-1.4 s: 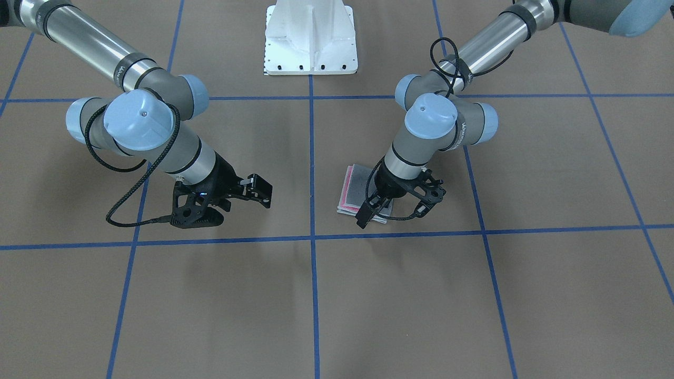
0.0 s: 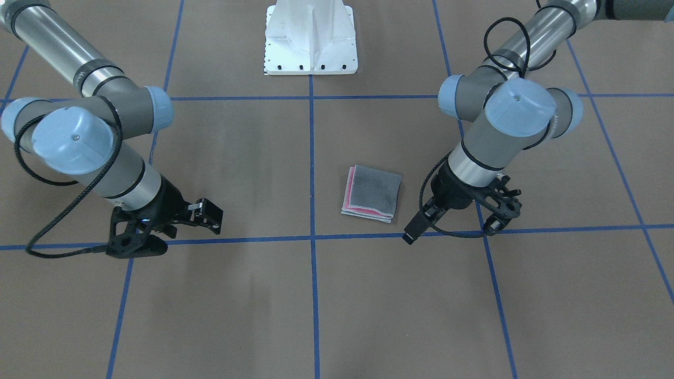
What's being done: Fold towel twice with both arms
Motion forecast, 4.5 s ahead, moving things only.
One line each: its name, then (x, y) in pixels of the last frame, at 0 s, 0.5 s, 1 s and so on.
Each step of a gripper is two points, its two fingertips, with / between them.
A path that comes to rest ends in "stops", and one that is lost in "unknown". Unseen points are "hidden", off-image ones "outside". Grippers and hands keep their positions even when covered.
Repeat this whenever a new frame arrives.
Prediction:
robot's left gripper: (429, 219)/(406, 240) (525, 231)/(489, 245) (631, 215)/(588, 219) outside/(653, 199) outside/(672, 184) outside outside stops
robot's right gripper: (218, 232)/(177, 236) (103, 256)/(51, 264) outside outside outside outside outside outside outside outside

